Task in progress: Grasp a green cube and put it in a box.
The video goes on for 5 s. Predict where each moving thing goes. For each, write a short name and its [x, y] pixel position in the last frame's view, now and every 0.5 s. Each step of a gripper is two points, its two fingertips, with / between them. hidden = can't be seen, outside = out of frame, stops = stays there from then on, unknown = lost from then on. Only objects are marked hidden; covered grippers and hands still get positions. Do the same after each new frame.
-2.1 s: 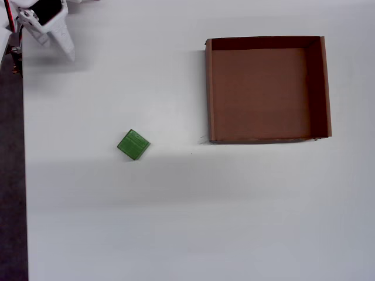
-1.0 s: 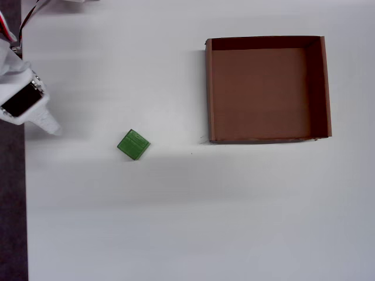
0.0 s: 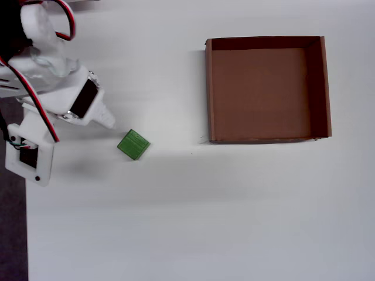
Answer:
white robot gripper: [114, 127]/[110, 126] [139, 111]/[135, 111] [127, 138]/[124, 137] [129, 154]/[116, 144] [135, 166]/[109, 147] [142, 162]/[112, 142] [147, 159]/[114, 137] [148, 159]/[115, 136] [148, 159]/[116, 136] [147, 156]/[118, 136] [146, 151]/[122, 135]

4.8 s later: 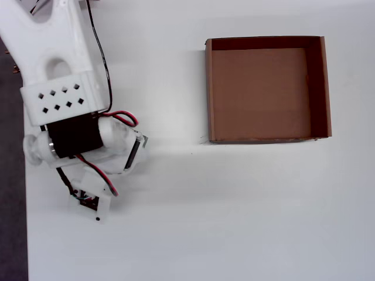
green cube: [132, 141] [134, 139] hidden [185, 97] [211, 73] [228, 63] hidden hidden hidden hidden hidden
white robot gripper: [145, 152]/[121, 136] [147, 150]/[123, 133] [158, 141]/[131, 127] [192, 106]/[165, 102] [226, 71]/[199, 74] [242, 61]/[216, 65] [246, 59]/[220, 63] [247, 59]/[221, 64] [248, 59]/[217, 65] [246, 67]/[212, 73] [200, 77]/[175, 81]

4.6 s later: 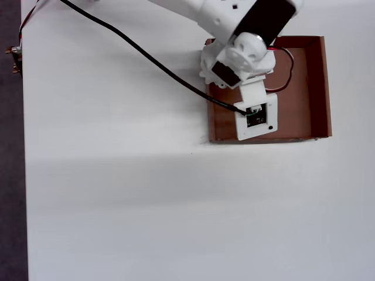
white robot gripper: [246, 68]/[211, 75] [188, 79]/[165, 82] [131, 89]/[120, 90] [87, 90]/[83, 88] [62, 75]/[59, 74] [54, 70]/[50, 69] stops

